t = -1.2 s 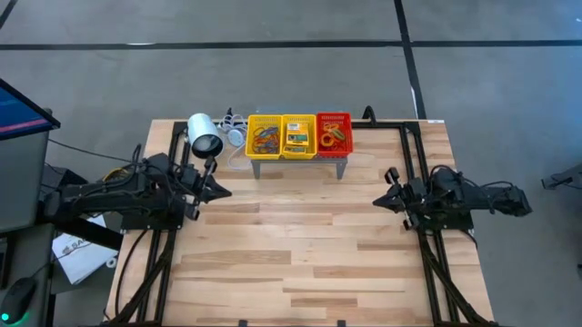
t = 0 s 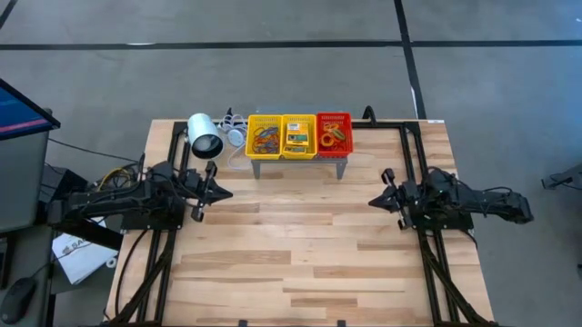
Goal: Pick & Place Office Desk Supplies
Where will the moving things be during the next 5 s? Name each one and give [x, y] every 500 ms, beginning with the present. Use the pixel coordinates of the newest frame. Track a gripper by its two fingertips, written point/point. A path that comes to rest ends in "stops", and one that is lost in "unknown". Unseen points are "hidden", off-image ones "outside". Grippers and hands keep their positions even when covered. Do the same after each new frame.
robot's left gripper: [234, 196]/[234, 196] [234, 186]/[234, 186] [232, 182]/[232, 182] [226, 186]/[226, 186] [228, 182]/[228, 182] stops
robot's right gripper: [368, 203]/[368, 203] [367, 191]/[367, 191] stops

